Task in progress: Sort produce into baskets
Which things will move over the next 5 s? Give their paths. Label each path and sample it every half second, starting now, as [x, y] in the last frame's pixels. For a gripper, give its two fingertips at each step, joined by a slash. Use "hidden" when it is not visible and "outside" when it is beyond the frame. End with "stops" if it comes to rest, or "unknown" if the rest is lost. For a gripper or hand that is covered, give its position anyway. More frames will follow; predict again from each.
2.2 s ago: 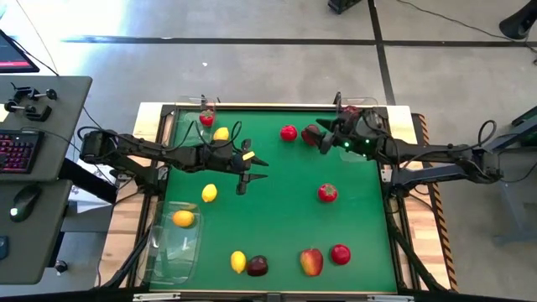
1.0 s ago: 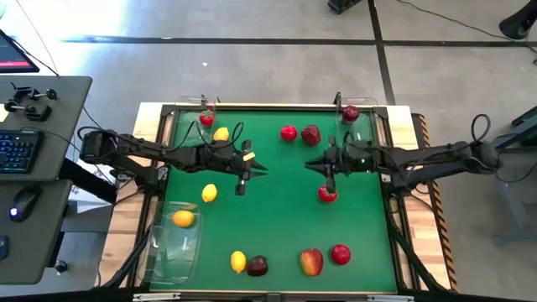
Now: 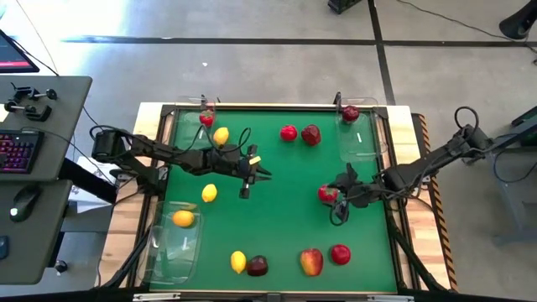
red tomato: [340, 254] [340, 254] [340, 254] [340, 254] [340, 254] [340, 254] hidden hidden [312, 192] [308, 185] [303, 179]
robot's left gripper: [272, 176]/[271, 179] [272, 174]/[271, 181] [272, 173]/[271, 181] [273, 170]/[272, 178] [273, 170]/[272, 178] [273, 169]/[272, 177] [273, 169]/[272, 177] [274, 168]/[273, 176] [273, 176]/[272, 184] [272, 177]/[272, 183] [290, 177]/[291, 188]
robot's right gripper: [323, 203]/[327, 187] [327, 209]/[331, 192] [333, 245]/[336, 225] [339, 263]/[344, 242] [338, 266]/[343, 246] [339, 265]/[344, 245] [341, 263]/[344, 247] [335, 245]/[337, 228] [307, 200]/[312, 184] [296, 183]/[296, 171] [296, 183]/[296, 170]

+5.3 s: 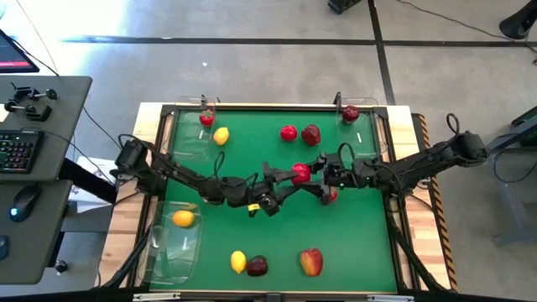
red tomato: [300, 174] [300, 175] [301, 182] [300, 179] [301, 183] [302, 187] [302, 186] stops
robot's left gripper: [298, 173]/[300, 185] [298, 171]/[300, 183] [300, 177]/[302, 190] [298, 176]/[299, 186] [294, 166]/[298, 180] [297, 174]/[300, 189] [298, 180]/[300, 195] [302, 183]/[303, 198] [302, 181]/[303, 196] stops
robot's right gripper: [296, 183]/[296, 170] [297, 187]/[295, 174] [300, 194]/[295, 181] [298, 191]/[295, 178] [301, 197]/[296, 184] [300, 195]/[296, 182] [299, 193]/[295, 180] [299, 193]/[295, 179] [300, 194]/[296, 181] [300, 193]/[295, 179] [299, 192]/[295, 176]

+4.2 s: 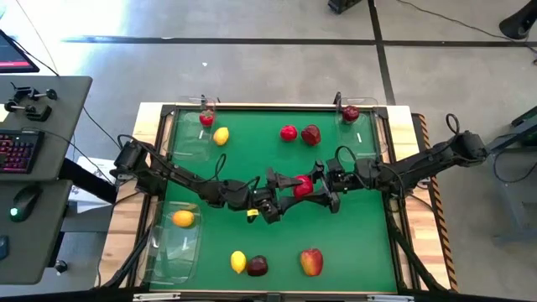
red tomato: [303, 186] [303, 184] [302, 182] [301, 179] [299, 172] [291, 156] [279, 145] [248, 131] [217, 117] [197, 112] [192, 114]
robot's left gripper: [303, 182]/[304, 197] [303, 180]/[304, 194] [302, 178]/[303, 191] [301, 173]/[302, 186] [298, 166]/[299, 179] [292, 151]/[294, 164] [284, 139]/[286, 151] [254, 130]/[259, 144] [212, 109]/[223, 121] [188, 105]/[200, 114] [185, 108]/[196, 115]
robot's right gripper: [301, 195]/[296, 181] [299, 191]/[295, 177] [299, 191]/[295, 176] [304, 189]/[302, 172] [309, 185]/[307, 168] [310, 181]/[310, 169] [310, 176]/[310, 172] stops

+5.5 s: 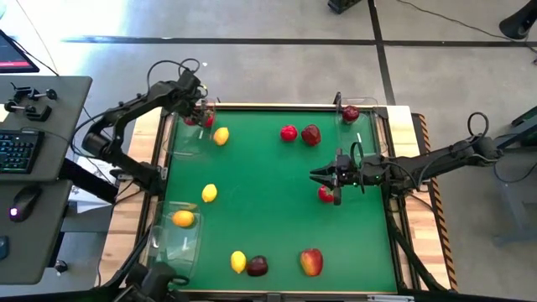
red tomato: [190, 118] [190, 120] [190, 121] [190, 121] [190, 121] [190, 121] [191, 121] [191, 123] [192, 128] stops
robot's left gripper: [187, 112]/[198, 119] [187, 112]/[198, 119] [187, 116]/[198, 123] [188, 115]/[197, 123] [188, 114]/[197, 123] [189, 116]/[199, 123] [188, 114]/[198, 123] [189, 116]/[199, 125] [190, 116]/[201, 128] [189, 113]/[200, 126] [198, 111]/[208, 125]

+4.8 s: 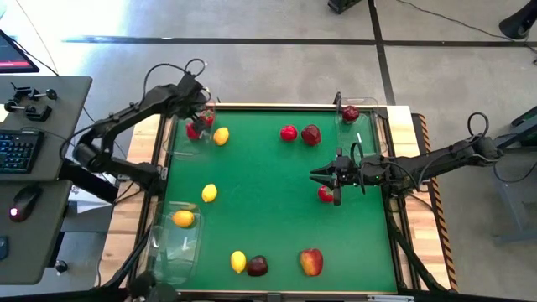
robot's left gripper: [188, 107]/[200, 122] [211, 118]/[219, 134] [222, 138]/[228, 156] [238, 147]/[240, 160] [244, 165]/[244, 166] [244, 164]/[244, 164] [247, 160]/[247, 160] [247, 161]/[247, 161] [250, 162]/[250, 162] [254, 169]/[254, 169] [253, 170]/[253, 170]
robot's right gripper: [310, 177]/[310, 173] [310, 177]/[310, 173] [310, 177]/[310, 173] [311, 179]/[311, 175] [313, 178]/[313, 174] [307, 164]/[309, 160] [297, 146]/[299, 142] [301, 137]/[304, 134] [306, 134]/[309, 131] [306, 143]/[317, 135] [309, 138]/[323, 128]

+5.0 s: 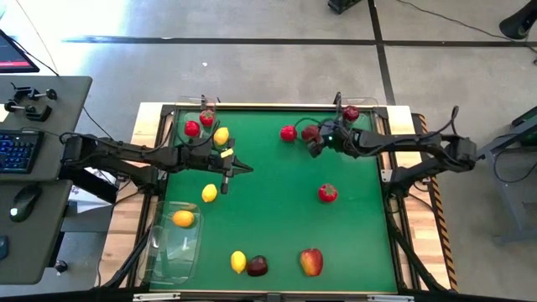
dark red apple: [311, 135] [311, 134] [309, 134] [309, 133] [311, 130] [328, 116] [351, 115] [349, 122] [348, 129] stops
robot's right gripper: [309, 138]/[323, 128] [306, 138]/[318, 127] [303, 137]/[316, 128] [304, 138]/[316, 130] [306, 134]/[318, 127] [322, 121]/[336, 113] [350, 120]/[366, 116] [347, 126]/[362, 122] [342, 129]/[356, 125] stops

